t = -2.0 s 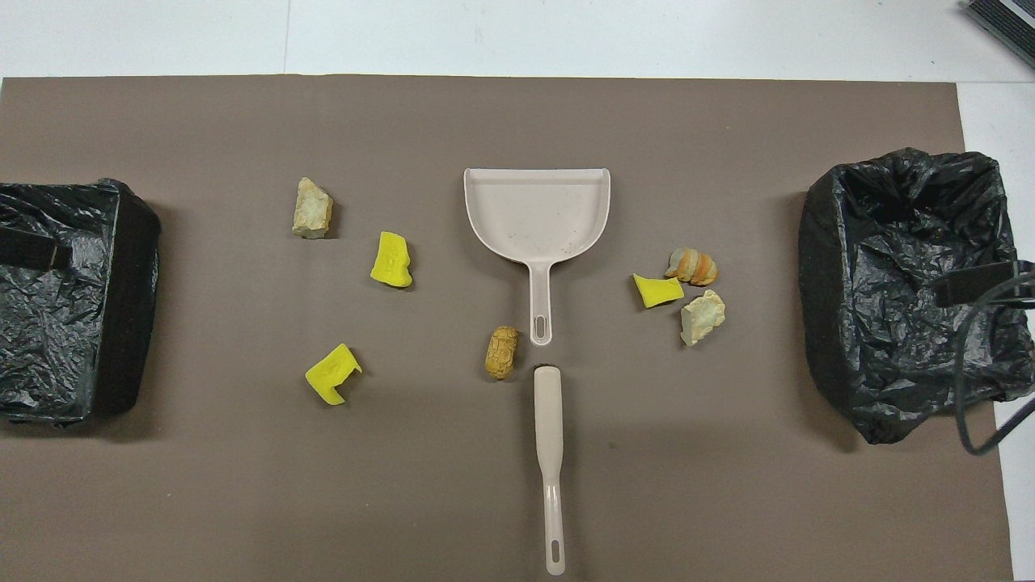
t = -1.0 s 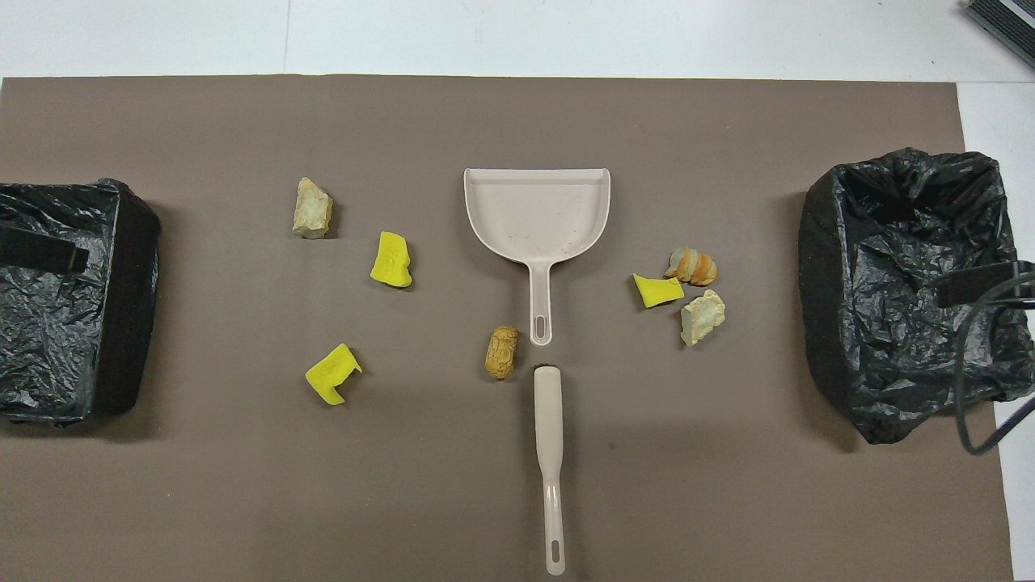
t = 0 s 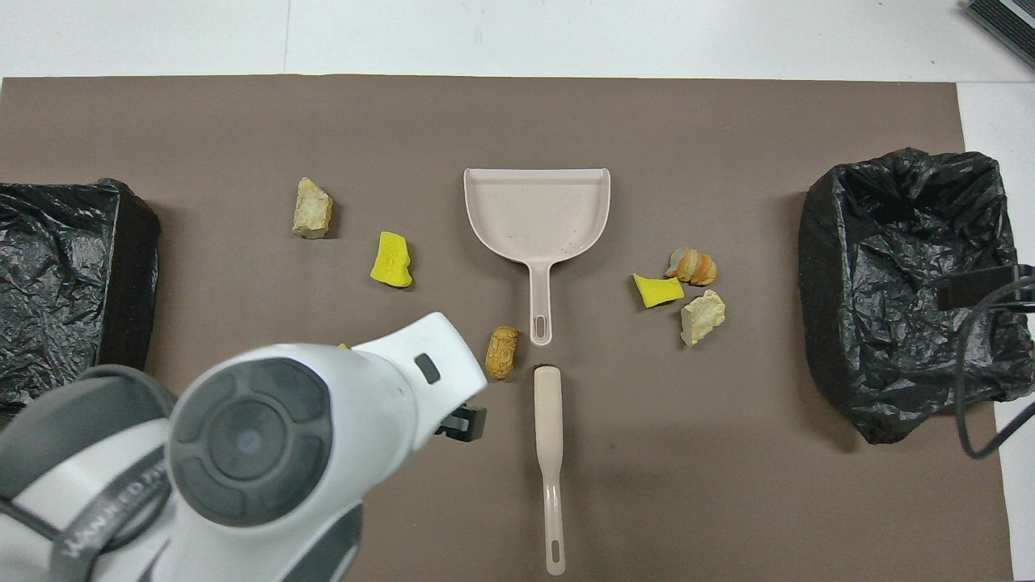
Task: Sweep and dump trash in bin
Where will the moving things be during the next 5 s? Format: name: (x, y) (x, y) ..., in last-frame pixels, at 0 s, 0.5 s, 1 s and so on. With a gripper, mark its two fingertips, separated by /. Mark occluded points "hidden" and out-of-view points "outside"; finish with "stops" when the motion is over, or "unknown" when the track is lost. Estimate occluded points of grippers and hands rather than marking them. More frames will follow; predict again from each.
beige hand brush: (550, 462) (550, 462) (550, 462) (550, 462) (555, 461) (520, 427) (446, 383) (381, 329) (300, 289) (244, 275) (238, 271)
brown nugget: (501, 352) (501, 352) (501, 352) (501, 352) (501, 352) (496, 351) (425, 328) hidden (395, 309) stops
robot's left gripper: (455, 409)/(375, 392) (550, 482)/(475, 468) (585, 510)/(522, 497) (580, 522)/(528, 510) (553, 498)/(536, 495) (518, 466)/(501, 464) (456, 424)/(438, 425) (390, 370)/(371, 371) (306, 337)/(286, 337) (242, 325)/(222, 323) (217, 311)/(197, 309)
robot's right gripper: outside/(943, 296) outside/(943, 296) outside/(943, 296) outside/(943, 298) outside/(942, 299) (1029, 302)/(935, 300) (906, 309)/(815, 302) (695, 267)/(624, 256) (591, 277)/(528, 267) (567, 306)/(508, 301) (553, 305)/(522, 303)

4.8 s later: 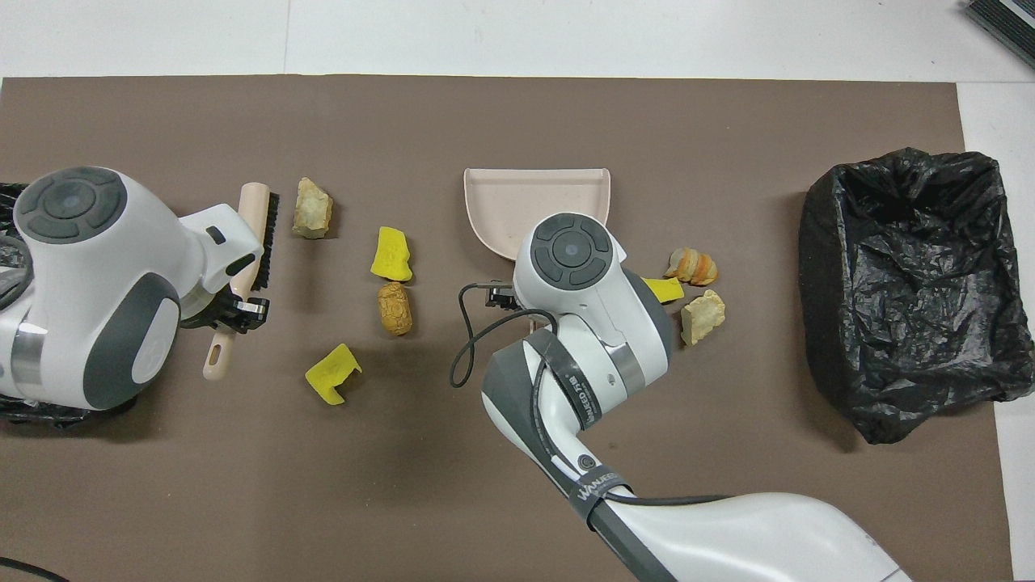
beige dustpan: (537, 223) (541, 219) (534, 207) (521, 239) (507, 294) (491, 313) (488, 314) (488, 314) (488, 314) (488, 325) (491, 326)
beige hand brush: (243, 275) (232, 265) (235, 261) (239, 254) (278, 270) (337, 299) (406, 327) (423, 337) (364, 357) (314, 380) (314, 408)
pale bread chunk with crust: (312, 209) (312, 209) (312, 209) (312, 209) (337, 216) (394, 240) (469, 275) (491, 285) (478, 287) (469, 299) (466, 302)
yellow sponge piece: (391, 254) (391, 254) (391, 254) (391, 254) (391, 254) (421, 272) (496, 322) (514, 328) stops
brown nugget: (395, 309) (395, 309) (395, 309) (395, 309) (395, 309) (395, 309) (458, 338) (479, 347) (480, 350) (485, 360) (490, 364)
robot's left gripper: (221, 317)/(201, 315) (223, 309)/(204, 307) (230, 306)/(211, 304) (237, 300)/(219, 297) (270, 316)/(253, 312) (324, 343)/(308, 336) (390, 378)/(375, 369) (396, 397)/(379, 389) (334, 418)/(314, 416) (309, 459)/(289, 464) (329, 454)/(310, 459)
robot's right gripper: (557, 306)/(518, 303) (549, 304)/(529, 303) (583, 285)/(563, 292) (610, 306)/(600, 325) (607, 328)/(600, 348) (583, 342)/(574, 360) (583, 343)/(574, 361) (582, 343)/(573, 361) (584, 341)/(577, 360) stops

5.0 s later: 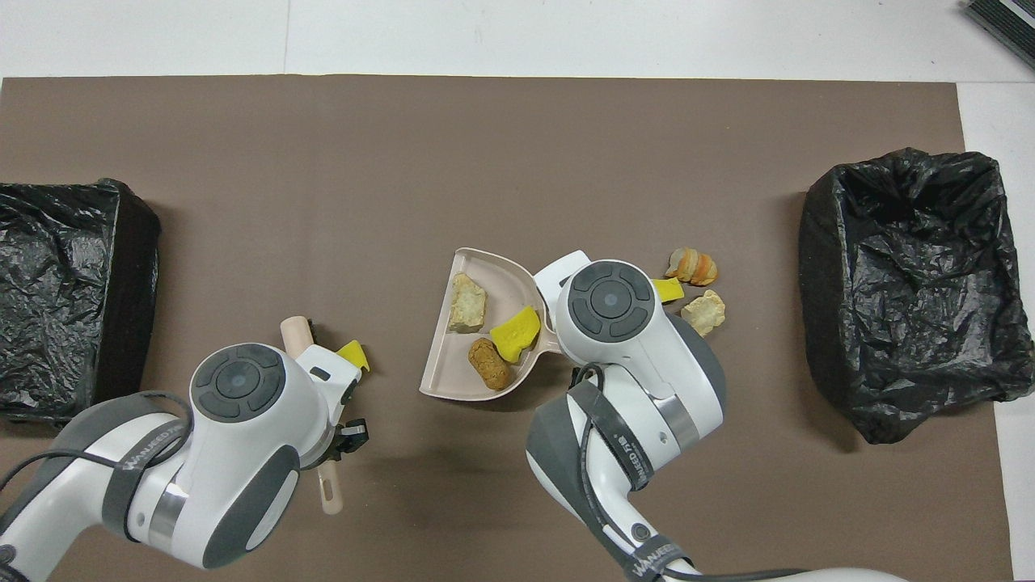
beige dustpan: (492, 327) (492, 327) (492, 327) (492, 327) (492, 327) (493, 327) (517, 319) (622, 279) (899, 260) (976, 284) (1007, 295)
beige hand brush: (314, 409) (386, 393) (432, 405) (440, 410) (436, 408) (418, 399) (396, 387) (404, 401) (472, 496) (481, 519) (478, 524)
pale bread chunk with crust: (466, 302) (466, 302) (480, 297) (481, 297) (480, 299) (481, 299) (504, 291) (605, 250) (883, 230) (917, 261) (915, 286)
yellow sponge piece: (516, 333) (516, 333) (519, 326) (519, 325) (519, 325) (520, 325) (544, 316) (649, 277) (933, 263) (974, 281) (979, 295)
notched yellow sponge piece: (344, 365) (416, 345) (465, 343) (473, 343) (470, 344) (463, 347) (483, 339) (582, 301) (849, 285) (889, 303) (898, 318)
brown nugget: (490, 364) (490, 364) (497, 362) (497, 362) (496, 362) (496, 362) (519, 354) (620, 318) (891, 307) (923, 337) (919, 352)
robot's left gripper: (332, 452)/(313, 458) (403, 433)/(386, 438) (452, 449)/(434, 449) (448, 459)/(429, 458) (430, 446)/(411, 446) (414, 442)/(395, 441) (391, 432)/(371, 431) (450, 482)/(431, 483) (491, 557)/(472, 557) (495, 579)/(477, 580) (489, 578)/(472, 580)
robot's right gripper: (588, 337)/(583, 357) (588, 337)/(583, 357) (588, 337)/(583, 357) (588, 337)/(583, 357) (588, 337)/(583, 357) (594, 335)/(589, 354) (687, 306)/(683, 327) (858, 275)/(851, 298) outside outside outside

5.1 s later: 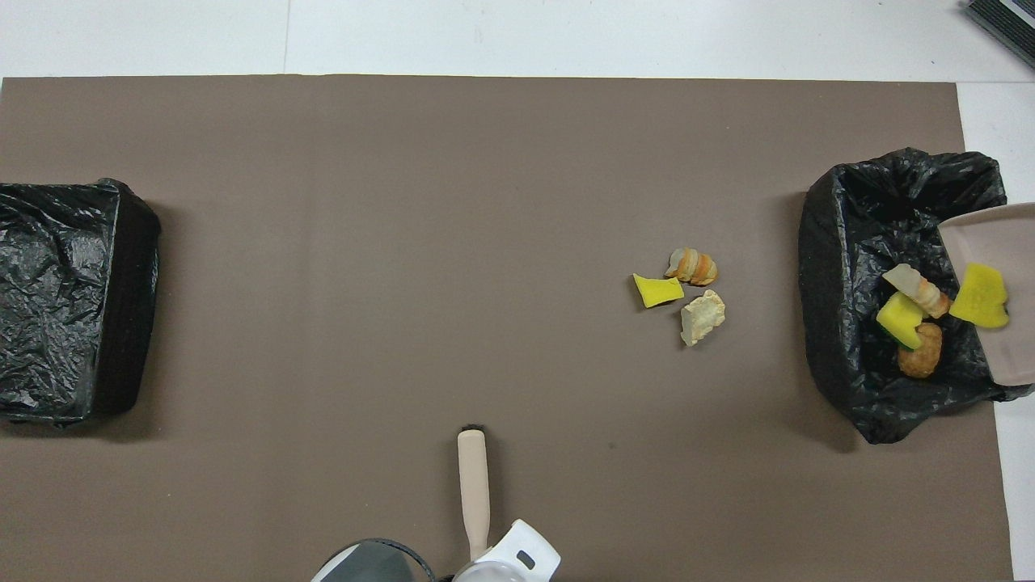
beige dustpan: (1011, 294) (978, 286) (938, 276) (703, 205) (691, 201) (557, 223) (474, 238) stops
yellow sponge piece: (980, 296) hidden hidden hidden hidden hidden (919, 328) stops
robot's left gripper: (490, 577)/(472, 578) (516, 519)/(452, 522) (439, 389)/(365, 379) (273, 304)/(187, 282) (108, 296)/(11, 269) (74, 286)/outside (72, 276)/outside (68, 272)/outside (70, 272)/outside (77, 272)/outside (84, 273)/outside
robot's right gripper: outside outside (1017, 258)/(1006, 285) (756, 286)/(733, 299) (569, 298)/(547, 298) (484, 317)/(464, 316) (494, 326)/(451, 324) (559, 366)/(488, 363) (534, 499)/(464, 503) (524, 552)/(460, 561) (515, 571)/(458, 579)

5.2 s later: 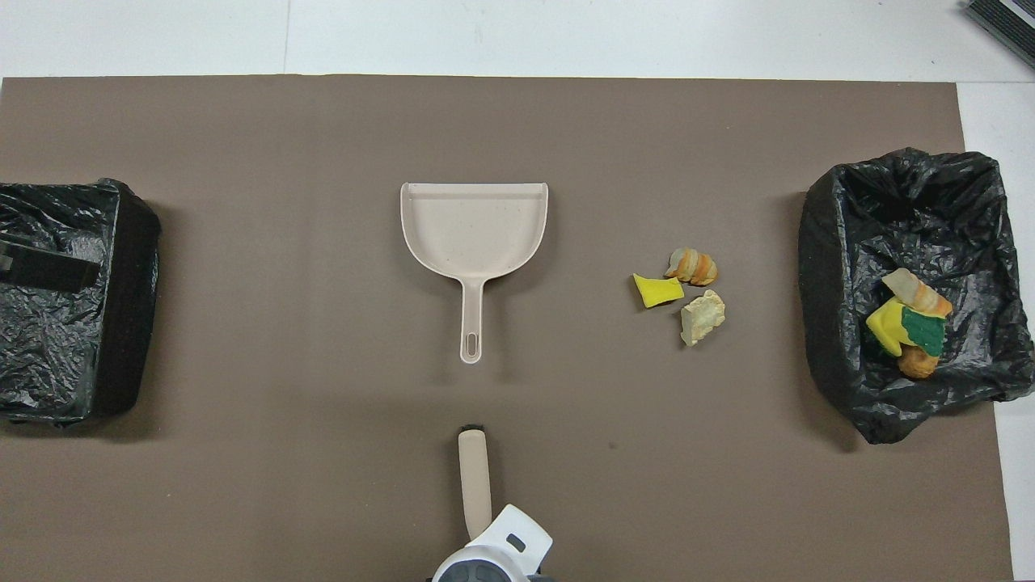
beige dustpan: (474, 238) (474, 238) (474, 238) (474, 238) (474, 237) (474, 237) (472, 232) (465, 215) (432, 230) (426, 256) (433, 286)
beige hand brush: (477, 524) (481, 521) (513, 499) (623, 432) (767, 336) (761, 333) (746, 329) (700, 319) (748, 341) (682, 347) (610, 354)
small yellow sponge wedge: (657, 289) (657, 289) (657, 289) (657, 289) (657, 289) (657, 289) (650, 291) (621, 295) (618, 296) (608, 296) (538, 296)
striped croissant piece: (692, 267) (692, 267) (692, 267) (692, 267) (692, 267) (692, 267) (682, 267) (641, 267) (637, 267) (628, 267) (565, 270)
pale bread chunk: (702, 317) (702, 317) (702, 317) (702, 317) (702, 317) (702, 317) (695, 319) (664, 326) (661, 328) (649, 327) (575, 328)
robot's left gripper: (85, 274)/outside (160, 254)/(66, 227) (359, 261)/(284, 239) (459, 281)/(395, 266) (495, 301)/(436, 288) (487, 303)/(456, 298) (459, 286)/(439, 282) (423, 276)/(405, 266) (379, 278)/(366, 261) (357, 288)/(351, 268) (362, 310)/(358, 290)
robot's right gripper: (506, 572)/(467, 578) (501, 566)/(484, 567) (576, 519)/(557, 520) (719, 418)/(700, 418) (797, 365)/(779, 368) (782, 361)/(765, 366) (710, 361)/(694, 364) (768, 350)/(749, 353) (762, 376)/(744, 379) (695, 380)/(678, 382) (610, 391)/(594, 391)

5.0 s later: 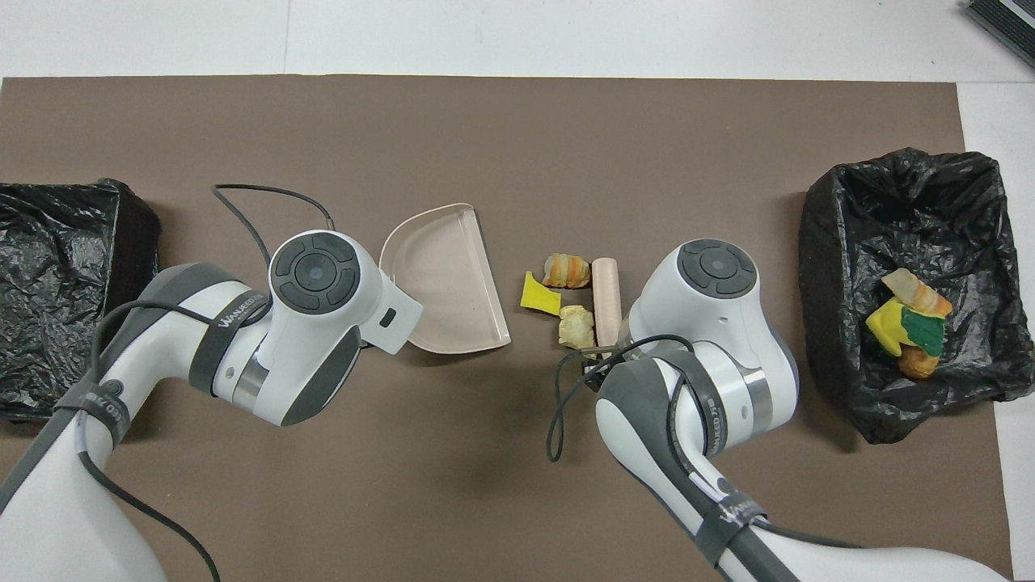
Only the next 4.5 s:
beige dustpan: (433, 286) (432, 297) (429, 314) (428, 314) (425, 313) (407, 309) (324, 280) (201, 271) (78, 297) (6, 333)
beige hand brush: (611, 354) (617, 351) (614, 345) (557, 353) (498, 360) (529, 371) (553, 460) (552, 479) stops
small yellow sponge wedge: (539, 296) (525, 295) (512, 295) (496, 295) (423, 290) (389, 293) (300, 267) (177, 262) hidden hidden
striped croissant piece: (566, 270) (551, 272) (533, 272) (514, 271) (458, 268) (425, 271) (340, 241) (218, 230) hidden hidden
pale bread chunk: (576, 328) (568, 330) (555, 332) (525, 337) (463, 346) (453, 343) (365, 318) (257, 307) (110, 319) (10, 349)
robot's left gripper: (362, 310)/(358, 290) (354, 314)/(354, 294) (355, 320)/(356, 299) (354, 326)/(353, 306) (353, 329)/(351, 309) (322, 319)/(321, 299) (225, 302)/(222, 280) (45, 318)/(36, 295) outside outside
robot's right gripper: (618, 390)/(602, 390) (607, 391)/(591, 392) (642, 374)/(626, 376) (524, 395)/(508, 396) (499, 402)/(483, 403) (589, 453)/(570, 454) (567, 518)/(549, 519) (564, 526)/(548, 527) (557, 524)/(539, 524) (566, 485)/(502, 487)

